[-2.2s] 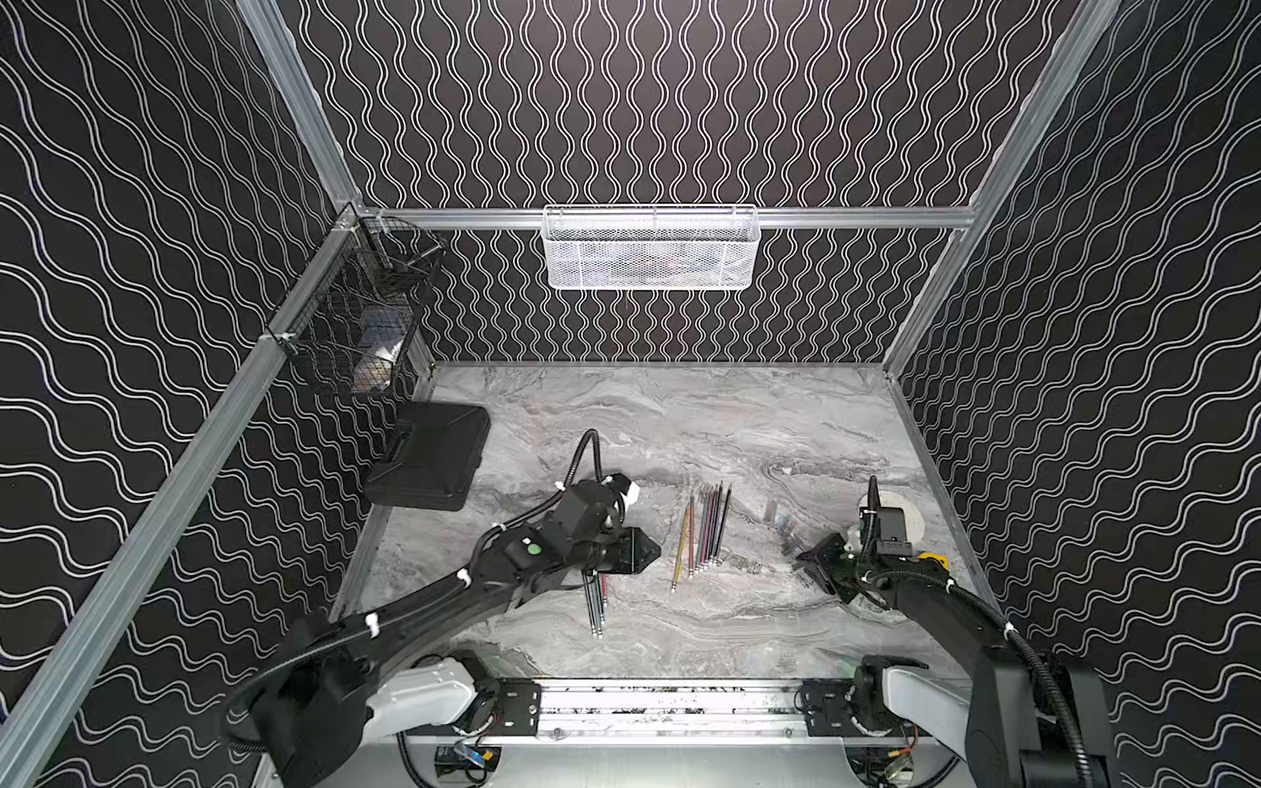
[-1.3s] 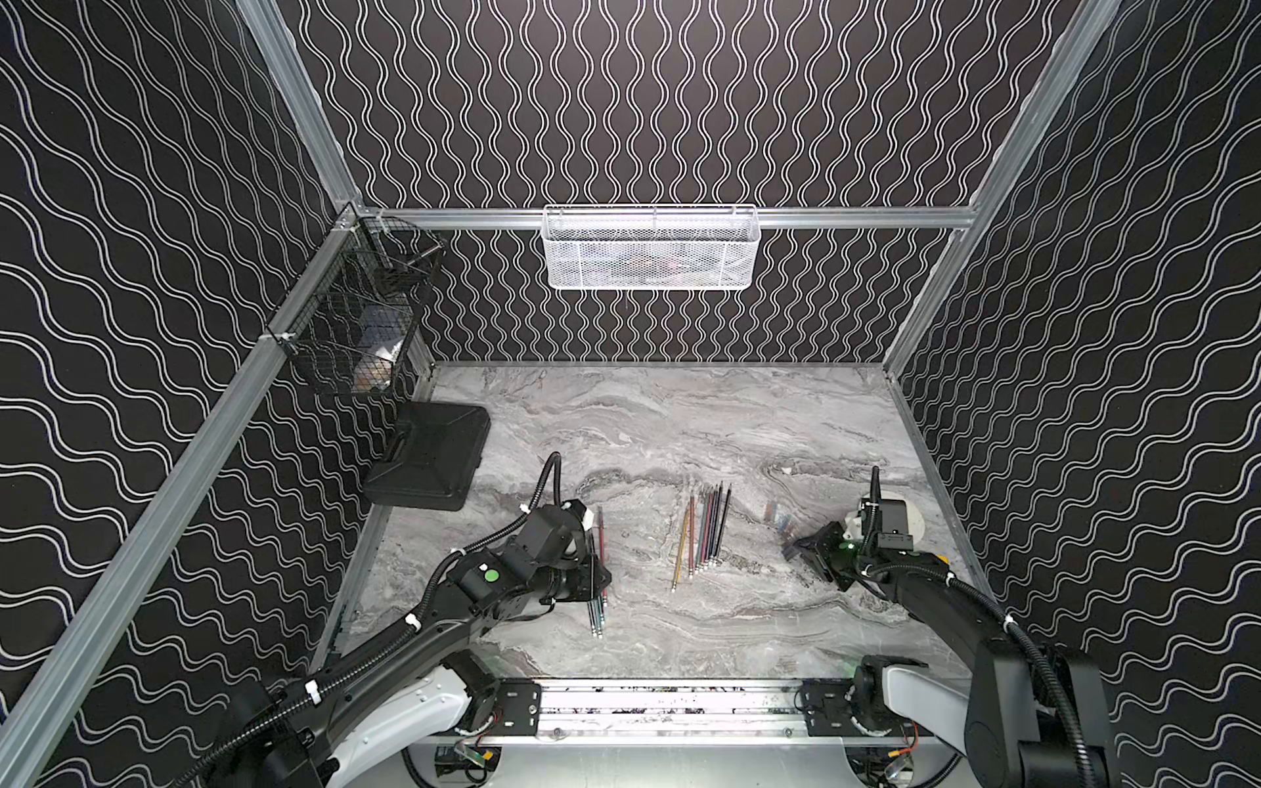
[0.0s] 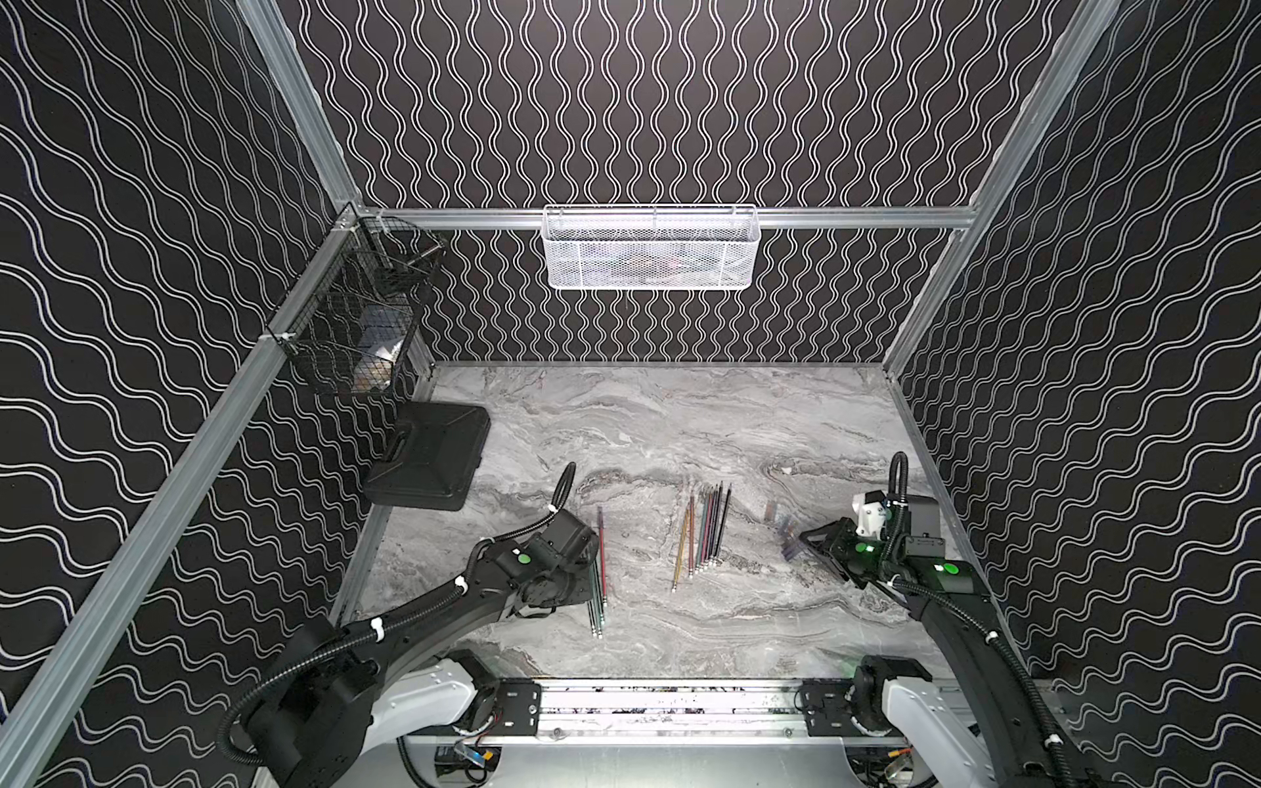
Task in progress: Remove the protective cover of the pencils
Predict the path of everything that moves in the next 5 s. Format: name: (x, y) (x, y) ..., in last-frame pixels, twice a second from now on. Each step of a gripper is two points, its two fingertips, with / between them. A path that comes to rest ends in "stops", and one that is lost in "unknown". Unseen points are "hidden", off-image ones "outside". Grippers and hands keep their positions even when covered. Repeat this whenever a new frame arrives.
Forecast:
blue pencil: (591, 579) (591, 579) (591, 579) (589, 580) (585, 581) (581, 580) (599, 575) (633, 569) (636, 579) stops
robot's left gripper: (573, 587)/(583, 586) (578, 582)/(588, 581) (577, 582)/(587, 581) (579, 585)/(589, 584) (578, 586)/(588, 586) (579, 587)/(581, 587) (587, 562)/(588, 561) (640, 561)/(641, 562) (639, 578)/(640, 579) stops
robot's right gripper: (801, 537)/(809, 545) (801, 538)/(808, 547) (801, 538)/(808, 546) (801, 538)/(808, 546) (801, 538)/(808, 546) (801, 537)/(808, 546) (799, 538)/(806, 546) (750, 556)/(757, 563) (690, 549)/(700, 553) (674, 535)/(680, 540) (663, 525)/(668, 529)

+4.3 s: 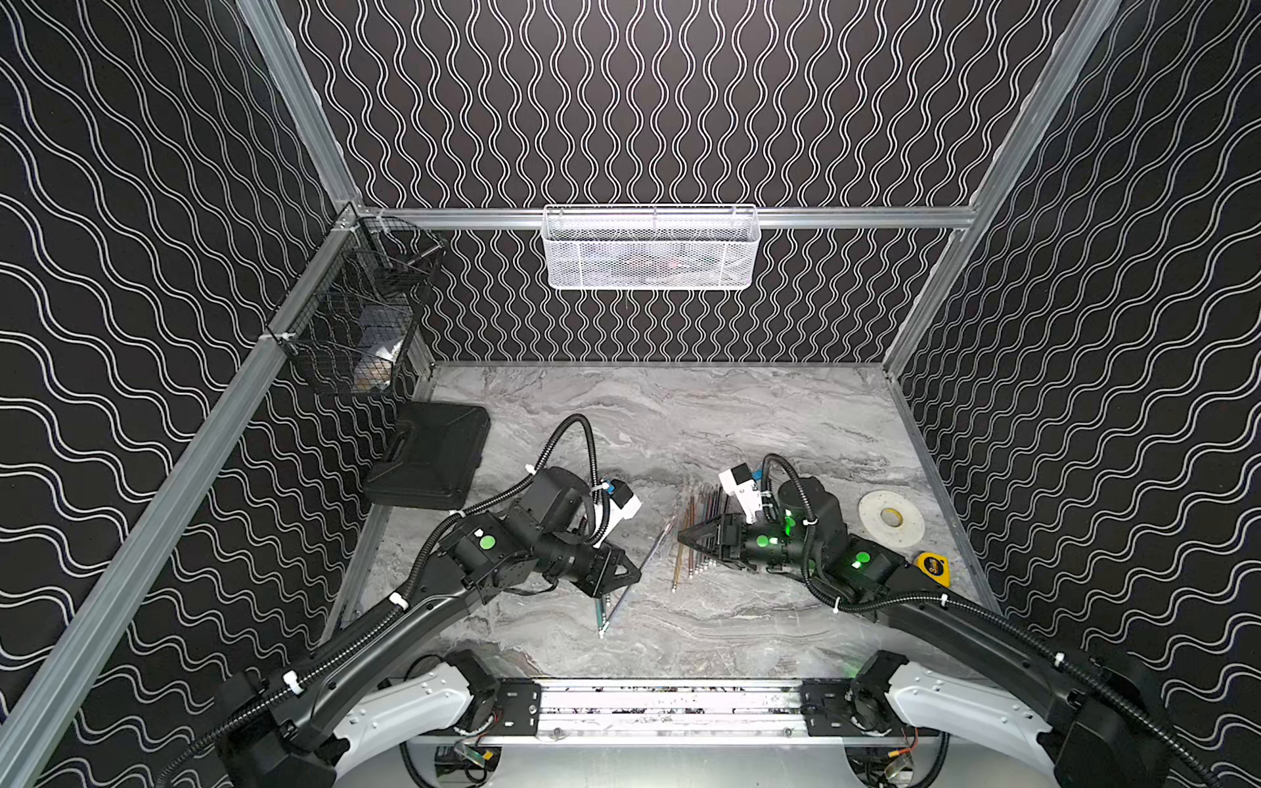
blue pencil: (636, 577) (635, 579) (633, 581) (635, 574) (640, 561) (642, 559) (638, 563) (638, 563) (648, 556) (658, 546) (651, 560)
robot's right gripper: (679, 538)/(686, 542) (665, 529)/(671, 534) (663, 524)/(666, 527) (668, 518)/(669, 519) (674, 506)/(675, 507) (676, 502)/(680, 506) (671, 512)/(677, 518) (668, 508)/(671, 512) (688, 502)/(689, 504) (704, 499)/(705, 500) (726, 473)/(726, 475)

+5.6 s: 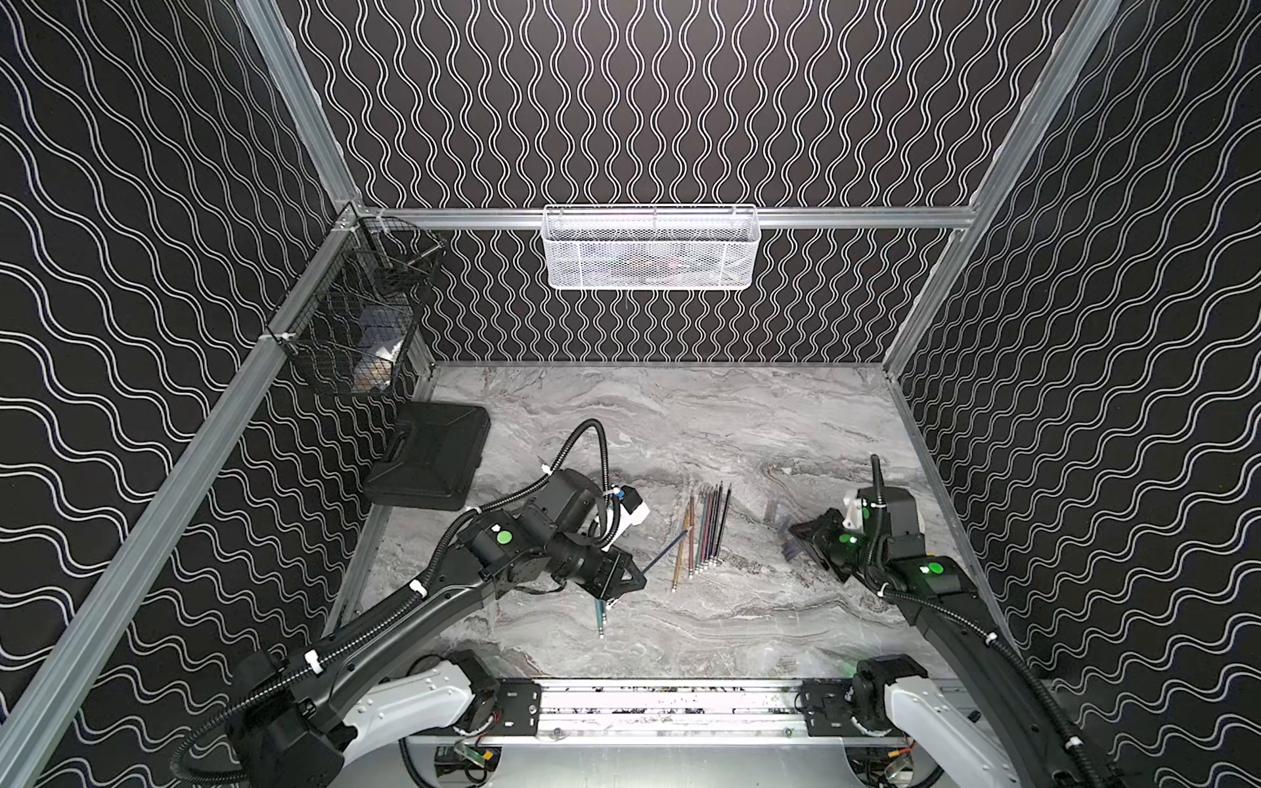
robot's left gripper: (642, 583)/(644, 584) (642, 583)/(644, 584) (642, 583)/(644, 584) (642, 583)/(643, 584) (641, 583)/(643, 584) (641, 583)/(643, 584) (641, 583)/(643, 584) (641, 583)/(642, 584) (637, 575)/(639, 576) (631, 545)/(633, 544) (640, 544)/(642, 543)
robot's right gripper: (792, 529)/(795, 534) (808, 572)/(812, 577) (805, 561)/(812, 572) (776, 608)/(784, 622) (766, 666)/(778, 679) (751, 649)/(764, 660) (760, 636)/(775, 647) (777, 622)/(793, 634) (784, 608)/(799, 620) (782, 590)/(795, 604) (795, 588)/(809, 603)

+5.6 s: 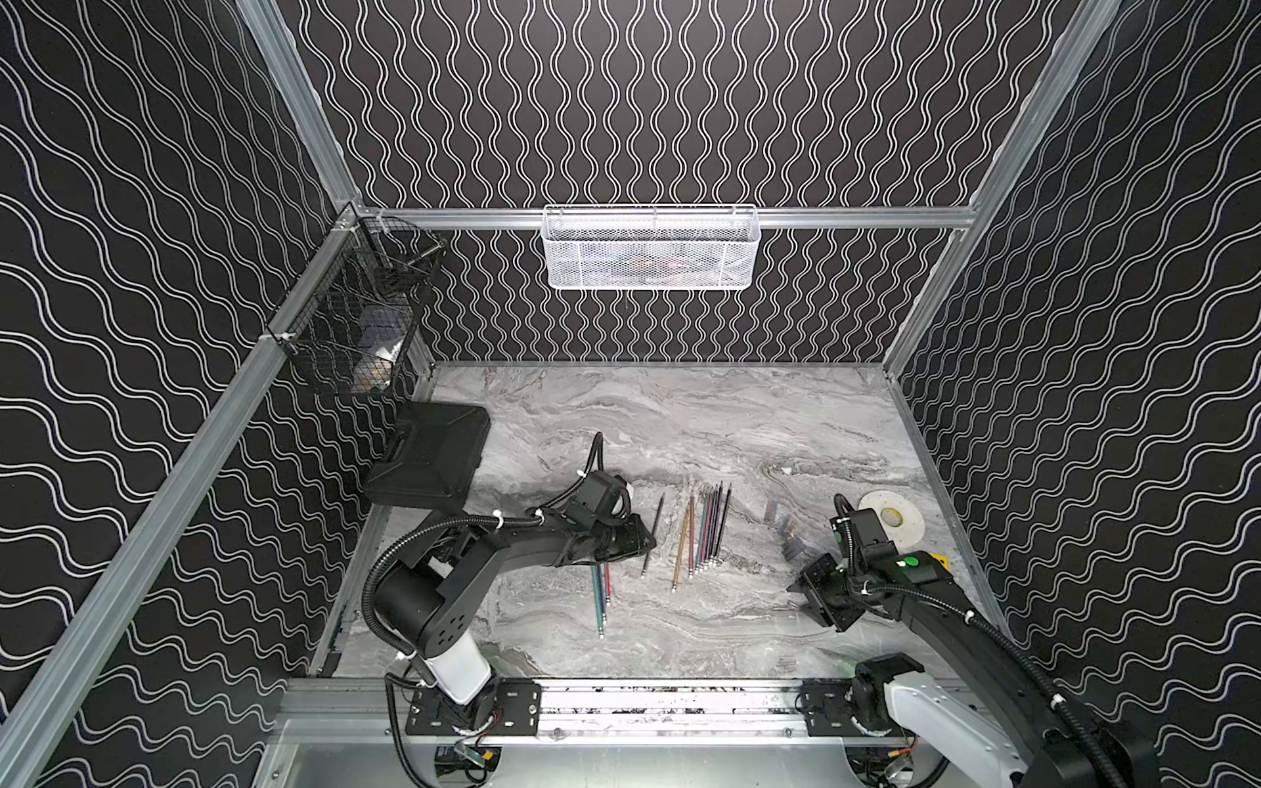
blue pencil: (652, 536) (666, 539) stops
red pencil: (605, 558) (605, 558) (605, 558) (605, 558) (605, 558) (605, 558) (605, 558) (605, 558) (605, 558) (610, 558) (635, 570)
robot's left gripper: (647, 546)/(656, 543) (651, 533)/(661, 530) (642, 533)/(652, 530) (617, 547)/(627, 544) (597, 575)/(608, 572) (580, 582)/(591, 580) (583, 576)/(596, 576) (579, 535)/(592, 534) (574, 523)/(584, 526) (565, 532)/(577, 535) (563, 533)/(576, 537)
robot's right gripper: (790, 590)/(801, 608) (790, 613)/(800, 633) (798, 601)/(808, 620) (792, 585)/(801, 603) (798, 553)/(808, 569) (787, 570)/(799, 585) (754, 568)/(767, 578) (644, 527)/(660, 529) (599, 521)/(615, 522) (602, 520)/(616, 520) (645, 544)/(647, 544)

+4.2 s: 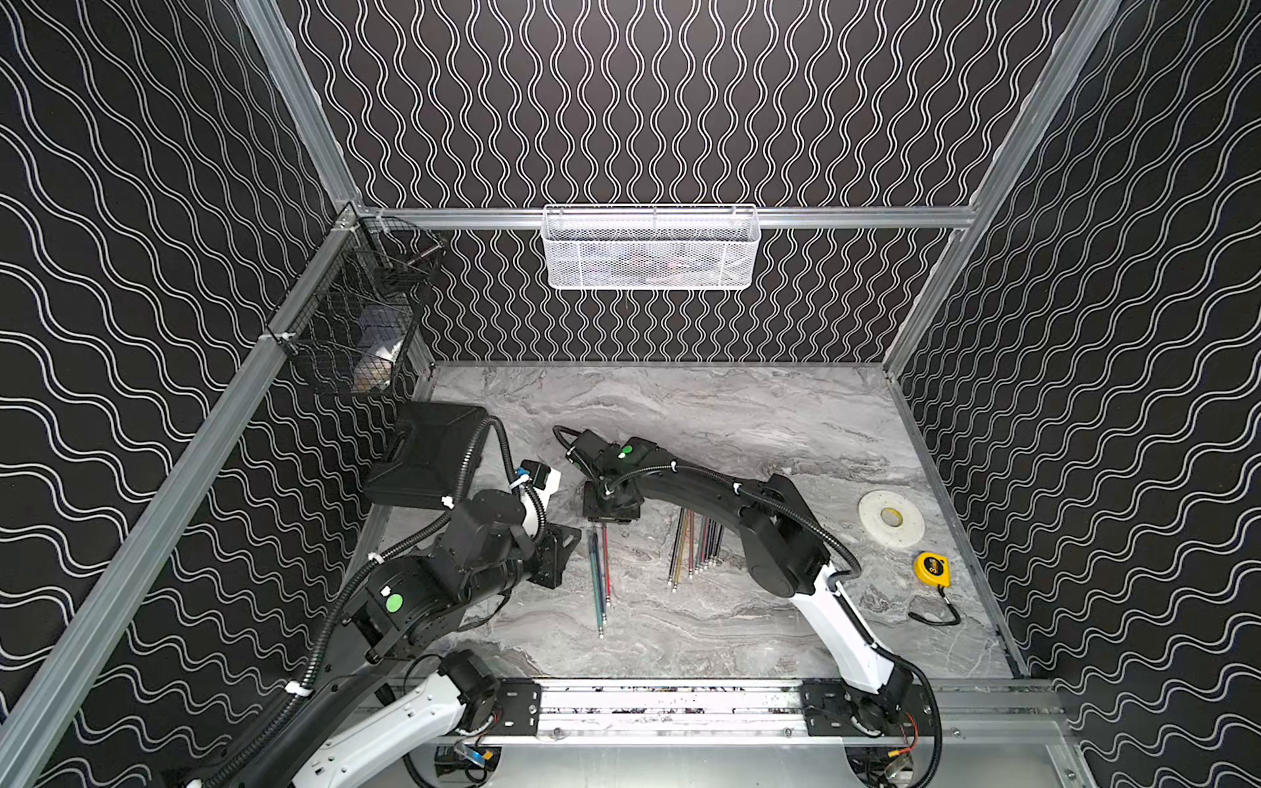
red pencil: (605, 558) (615, 558) (652, 581) (666, 557) (677, 535) (680, 523) (657, 543) (644, 562) (661, 572) (668, 585) (671, 591)
robot's left gripper: (570, 531)/(580, 534) (564, 532)/(576, 535) (585, 545)/(599, 550) (664, 542)/(679, 547) (682, 531)/(697, 536) (690, 536)/(692, 536) (635, 571)/(637, 571) (645, 589)/(647, 589) (656, 604)/(658, 606) (664, 612)/(667, 613) (672, 614)/(674, 616)
robot's right gripper: (594, 517)/(610, 517) (615, 522)/(618, 522) (657, 529)/(659, 529) (708, 491)/(710, 492) (704, 454)/(705, 455) (701, 458)/(703, 459) (746, 500)/(767, 506) (738, 534)/(757, 539) (726, 525)/(742, 531) (705, 535)/(715, 541) (699, 535)/(705, 540)

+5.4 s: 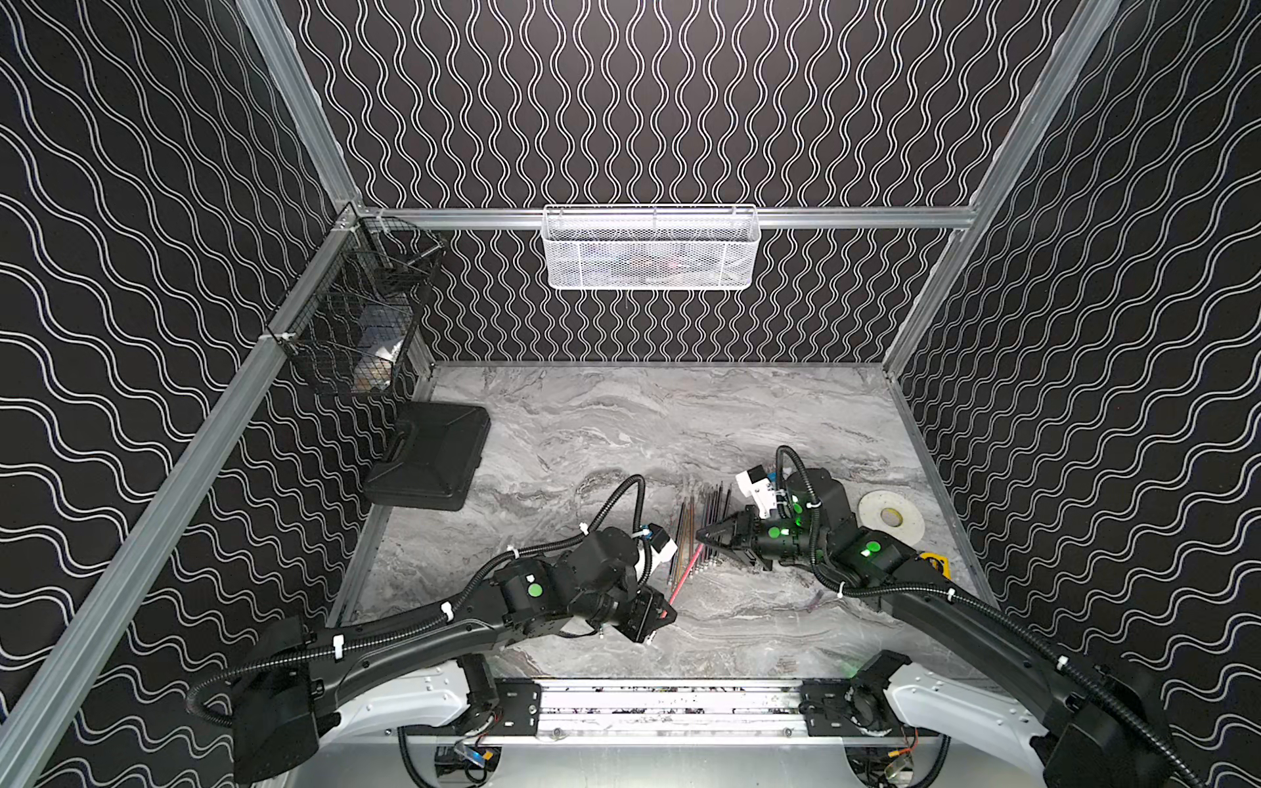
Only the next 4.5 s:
red pencil: (674, 595) (668, 583) (662, 561) (665, 549) stops
robot's left gripper: (672, 616)/(675, 618) (652, 633)/(654, 633) (651, 580)/(653, 581) (659, 580)/(662, 580) (662, 570)/(667, 570) (655, 554)/(667, 555) (595, 582)/(607, 583) (583, 587)/(597, 588) stops
robot's right gripper: (700, 535)/(701, 536) (767, 483)/(769, 485) (813, 562)/(816, 564) (804, 578)/(806, 580) (803, 575)/(805, 577) (801, 571)/(807, 578) (798, 555)/(806, 564) stops

